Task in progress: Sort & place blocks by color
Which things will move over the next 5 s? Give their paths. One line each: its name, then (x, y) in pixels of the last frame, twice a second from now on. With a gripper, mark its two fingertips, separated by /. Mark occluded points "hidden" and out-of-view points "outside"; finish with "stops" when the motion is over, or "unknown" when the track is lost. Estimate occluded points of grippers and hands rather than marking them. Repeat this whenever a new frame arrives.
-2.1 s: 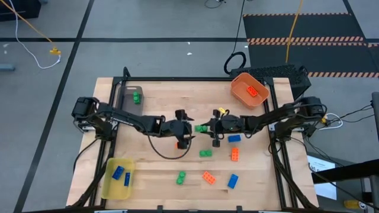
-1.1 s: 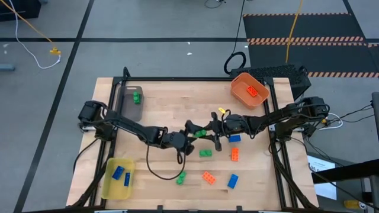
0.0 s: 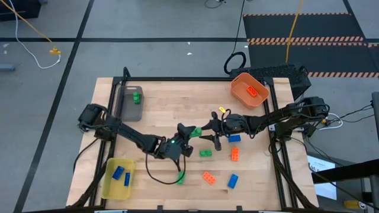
green block: (196, 133) (183, 119) hidden hidden hidden hidden (127, 105) hidden hidden hidden (127, 105)
robot's left gripper: (196, 127)/(195, 131) (181, 115)/(181, 119) (166, 99)/(169, 105) (138, 90)/(143, 95) (125, 92)/(132, 96) (120, 93)/(127, 97) (122, 91)/(133, 98) (162, 107)/(167, 116) (170, 126)/(174, 136) (180, 132)/(182, 142) (181, 137)/(183, 148)
robot's right gripper: (199, 137)/(199, 131) (200, 137)/(200, 129) (200, 137)/(200, 129) (200, 137)/(200, 129) (200, 137)/(201, 129) (200, 137)/(201, 129) (200, 138)/(200, 129) (200, 138)/(201, 130) (209, 137)/(210, 129) (224, 133)/(225, 125) (233, 142)/(233, 134)

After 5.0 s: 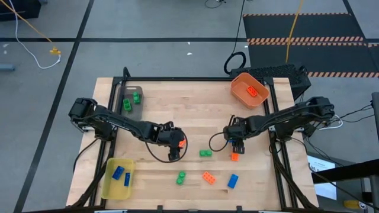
blue block: (234, 138) hidden hidden (208, 132) (205, 130) (203, 136) (199, 137) (197, 139) stops
robot's left gripper: (181, 138)/(183, 148) (180, 139)/(182, 150) (180, 132)/(183, 142) (182, 131)/(184, 141) (186, 128)/(186, 139) (188, 130)/(184, 138) (194, 128)/(189, 138) (196, 130)/(192, 139) (196, 133)/(193, 139) (195, 136)/(193, 139) (196, 139)/(193, 145)
robot's right gripper: (233, 142)/(233, 134) (234, 140)/(235, 133) (231, 139)/(231, 135) (208, 135)/(209, 131) (205, 134)/(206, 129) (203, 139)/(203, 135) (200, 140)/(200, 136) (197, 142)/(197, 138) stops

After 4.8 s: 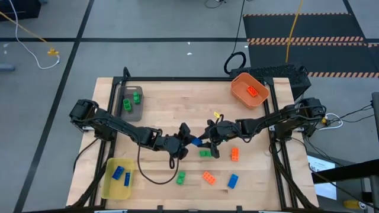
blue block: (196, 141) (197, 140) (195, 143) (196, 143) (186, 146) (158, 155) (127, 171) (119, 171) (118, 170) stops
robot's left gripper: (195, 139)/(194, 141) (198, 139)/(192, 148) (200, 140)/(195, 147) (199, 142)/(198, 145) (190, 142)/(189, 145) (161, 151)/(160, 156) (130, 163)/(131, 167) (115, 167)/(116, 170) (109, 166)/(113, 176) (128, 149)/(130, 160) (162, 133)/(165, 142)
robot's right gripper: (197, 144)/(197, 139) (197, 143)/(197, 139) (196, 146)/(195, 142) (197, 146)/(197, 141) (196, 144)/(196, 134) (197, 142)/(197, 132) (195, 138)/(195, 128) (193, 132)/(195, 122) (193, 132)/(195, 122) (196, 134)/(198, 124) (202, 146)/(202, 135)

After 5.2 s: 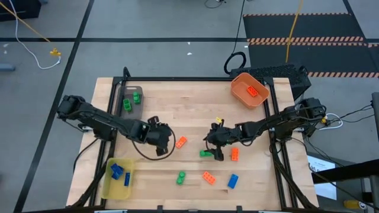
green block: (205, 153) (205, 153) (205, 153) (205, 153) (203, 151) (199, 144) (197, 138) (194, 134) (194, 136) (194, 136) (191, 133)
robot's left gripper: (166, 131)/(169, 140) (171, 131)/(174, 140) (177, 132)/(180, 142) (177, 131)/(180, 141) (178, 131)/(181, 140) (182, 133)/(181, 143) (184, 132)/(184, 142) (188, 131)/(189, 141) (190, 129)/(191, 139) (191, 129)/(192, 139) (192, 133)/(193, 139)
robot's right gripper: (204, 151)/(203, 141) (209, 155)/(209, 144) (208, 157)/(208, 147) (205, 155)/(205, 148) (201, 152)/(201, 147) (197, 145)/(197, 141) (195, 140)/(195, 135) (192, 136)/(193, 131) stops

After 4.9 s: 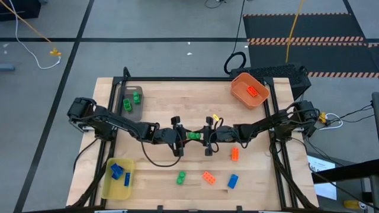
green block: (194, 135) (182, 124) (175, 117) hidden hidden hidden (134, 107) stops
orange block: hidden hidden (181, 142) (181, 142) (181, 142) (181, 142) (181, 142) (181, 142) (184, 142) (192, 142) (199, 140)
robot's left gripper: (192, 132)/(193, 139) (188, 130)/(189, 136) (156, 101)/(159, 105) (130, 95)/(134, 98) (127, 100)/(135, 104) (154, 109)/(161, 115) (174, 128)/(178, 135) (180, 138)/(183, 146) (182, 138)/(184, 145) (198, 140)/(198, 145) (201, 138)/(201, 143)
robot's right gripper: (192, 138)/(193, 133) (193, 138)/(194, 130) (194, 137)/(196, 127) (194, 137)/(196, 127) (194, 137)/(196, 127) (195, 137)/(197, 128) (200, 129)/(203, 119) (207, 125)/(211, 116) (208, 125)/(212, 116) (205, 141)/(204, 131) (202, 146)/(202, 136)

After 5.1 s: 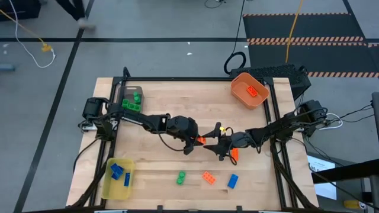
orange block: (200, 140) (201, 140) (209, 126) (219, 109) (229, 92) hidden hidden hidden (246, 99) stops
robot's left gripper: (202, 139)/(202, 144) (203, 139)/(204, 144) (200, 132)/(200, 139) (186, 120)/(187, 127) (183, 119)/(185, 126) (186, 122)/(187, 130) (186, 123)/(187, 131) stops
robot's right gripper: (203, 146)/(202, 136) (202, 141)/(202, 135) (204, 135)/(204, 132) (208, 117)/(210, 115) (227, 95)/(229, 93) (242, 90)/(244, 88) (240, 91)/(249, 87) (222, 125)/(225, 120) (231, 150)/(236, 146) (231, 162)/(237, 159) (215, 145)/(216, 138)

